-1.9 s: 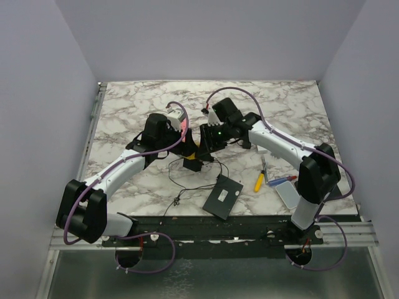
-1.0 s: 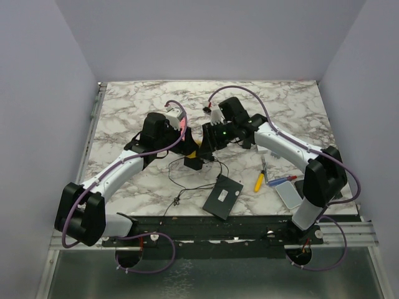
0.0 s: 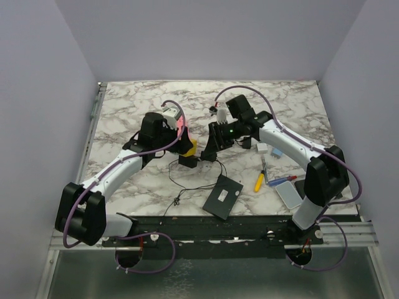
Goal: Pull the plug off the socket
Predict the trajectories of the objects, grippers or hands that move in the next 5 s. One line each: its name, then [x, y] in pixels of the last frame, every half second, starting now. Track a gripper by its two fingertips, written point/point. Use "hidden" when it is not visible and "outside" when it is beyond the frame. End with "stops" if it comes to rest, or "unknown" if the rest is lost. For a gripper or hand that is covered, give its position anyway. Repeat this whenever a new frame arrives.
yellow cube socket: [189, 148] [186, 147] [182, 144] [179, 142] [178, 142] [179, 143] [179, 144] [181, 144] [181, 138] [184, 121] [185, 125]
black corded power adapter: [188, 161] [185, 159] [181, 157] [178, 156] [179, 156] [179, 157] [180, 158] [181, 158] [183, 151] [191, 133] [192, 136]
small black plug: [209, 156] [209, 156] [230, 135] [260, 119] [265, 131] [261, 141] [261, 144] [259, 145] [259, 145] hidden [259, 145]
robot's left gripper: [179, 140]/[193, 145] [176, 139]/[190, 143] [170, 136]/[185, 140] [166, 135]/[182, 139] [167, 135]/[183, 139] [169, 137]/[184, 140] [169, 138]/[184, 141] [170, 138]/[186, 142] [169, 135]/[184, 136] [172, 121]/[183, 116] [174, 126]/[184, 121]
robot's right gripper: [205, 154]/[209, 153] [205, 153]/[210, 153] [225, 125]/[232, 124] [262, 101]/[270, 102] [264, 127]/[271, 128] [258, 139]/[264, 140] [259, 140]/[266, 142] [256, 132]/[268, 135] [231, 134]/[241, 132] [200, 149]/[209, 144] [192, 146]/[201, 141]

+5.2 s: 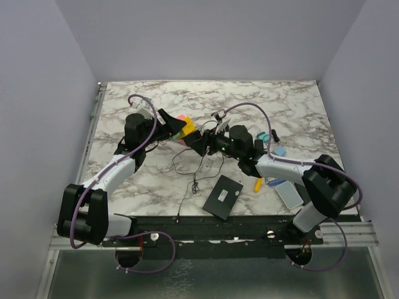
black corded power adapter: [193, 138] [193, 141] [192, 142] [192, 142] [191, 143] [189, 144] [185, 145] stops
robot's right gripper: [189, 144]/[197, 140] [185, 141]/[193, 136] [184, 141]/[191, 137] [186, 142]/[191, 138] [188, 144]/[193, 140] [186, 143]/[191, 141] [182, 144]/[187, 143] stops

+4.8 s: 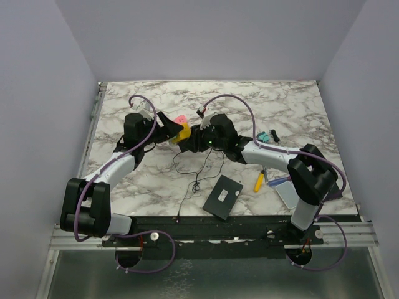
yellow cube socket: [183, 133] [183, 133] [183, 131] [184, 129] [185, 128] [192, 127] [197, 126] [195, 134] [197, 135] [198, 137] [198, 140]
black corded power adapter: [186, 145] [186, 145] [187, 144] [188, 142] [189, 141] [197, 140] [203, 139] [204, 144] [207, 145] [208, 146] [208, 149]
small green plug: hidden hidden hidden hidden hidden hidden [186, 131] [185, 142] [188, 145] [189, 147] [189, 149]
robot's left gripper: [172, 131]/[183, 127] [172, 131]/[183, 126] [171, 130]/[181, 125] [170, 130]/[181, 125] [174, 126]/[185, 122] [177, 123]/[189, 120] [179, 127]/[191, 123] [182, 127]/[194, 124] [187, 128]/[199, 126] [189, 133]/[200, 130] [191, 134]/[202, 132]
robot's right gripper: [183, 146]/[188, 143] [184, 144]/[189, 143] [181, 144]/[187, 144] [181, 144]/[186, 144] [187, 140]/[192, 138] [197, 140]/[203, 138] [198, 138]/[204, 135] [199, 144]/[204, 140] [202, 143]/[206, 138] [204, 144]/[208, 138] [205, 147]/[210, 141]

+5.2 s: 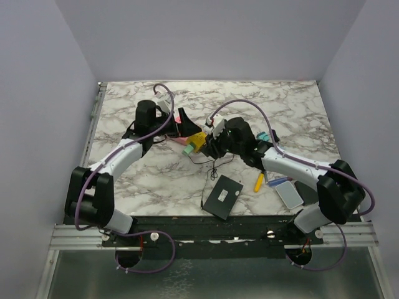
black corded power adapter: [208, 149] [210, 152] [212, 154] [213, 154] [213, 153] [212, 154] [212, 154] [209, 150] [204, 143] [207, 139] [208, 138]
robot's left gripper: [189, 130]/[201, 129] [185, 123]/[199, 132] [193, 134]/[207, 146] [192, 138]/[207, 151] [191, 141]/[206, 153] [196, 145]/[206, 153] [196, 145]/[206, 153] [192, 144]/[203, 150] [186, 141]/[197, 144] [191, 139]/[200, 141] [192, 138]/[201, 141]
robot's right gripper: [203, 150]/[208, 144] [207, 151]/[211, 147] [209, 154]/[213, 151] [209, 153]/[213, 150] [208, 154]/[212, 150] [209, 155]/[213, 152] [208, 155]/[214, 150] [207, 153]/[216, 146] [214, 146]/[223, 142] [211, 142]/[218, 139] [206, 146]/[213, 142]

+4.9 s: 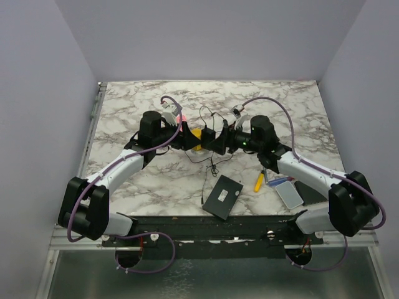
robot's right gripper: [207, 145]/[214, 142] [204, 146]/[210, 143] [204, 143]/[209, 141] [203, 145]/[208, 142] [204, 148]/[207, 146] [201, 147]/[206, 145] [199, 145]/[204, 143] [199, 146]/[204, 144] [202, 148]/[206, 146] stops

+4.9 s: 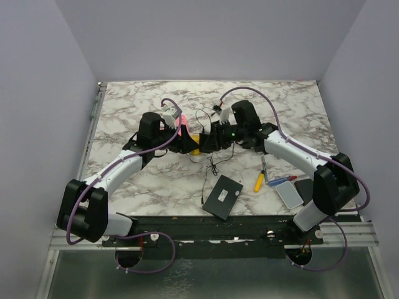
yellow cube socket: [194, 144] [193, 143] [192, 143] [191, 143] [192, 144] [193, 144] [192, 143] [190, 142] [188, 141] [189, 141] [184, 137]
robot's left gripper: [190, 143]/[198, 145] [190, 141]/[198, 144] [188, 141]/[197, 144] [187, 142]/[196, 145] [187, 142]/[196, 145] [188, 142]/[197, 144] [187, 142]/[196, 144] [186, 141]/[195, 143] [184, 140]/[194, 142] [184, 140]/[193, 142] [175, 135]/[186, 136]

